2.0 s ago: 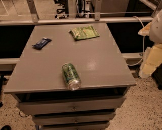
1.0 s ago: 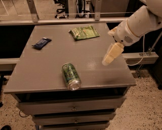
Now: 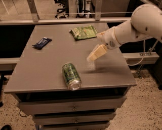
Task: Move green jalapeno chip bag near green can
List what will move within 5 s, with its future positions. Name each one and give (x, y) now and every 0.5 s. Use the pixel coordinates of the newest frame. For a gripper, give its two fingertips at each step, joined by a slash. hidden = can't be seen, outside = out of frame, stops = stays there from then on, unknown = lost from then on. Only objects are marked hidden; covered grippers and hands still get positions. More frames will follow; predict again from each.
green jalapeno chip bag: (85, 33) (85, 33) (85, 33) (84, 33) (83, 33) (82, 33) (79, 32) (78, 33) (79, 33) (83, 28) (87, 26)
robot gripper: (88, 60)/(97, 35) (80, 52)/(91, 31) (74, 45)/(88, 28) (72, 42)/(85, 28) (71, 39)/(83, 29) (71, 37)/(80, 30) (71, 37)/(75, 33) (71, 37)/(74, 34) (72, 37)/(75, 34) (78, 35)/(82, 29) (83, 35)/(88, 26)

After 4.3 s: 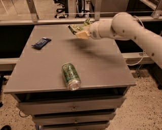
green jalapeno chip bag: (82, 29) (86, 27) (86, 27) (87, 30) (92, 36) (97, 47) (102, 56) (102, 62) (99, 65) (97, 66) (96, 65)
robot gripper: (76, 35)/(80, 29) (81, 35)/(86, 27) (82, 36)/(87, 26) (83, 38)/(88, 29) (89, 45)/(94, 35) (96, 55)/(100, 45) (103, 64)/(106, 53) (102, 70)/(105, 59) (100, 73)/(103, 62) (98, 74)/(101, 64) (96, 73)/(99, 63)

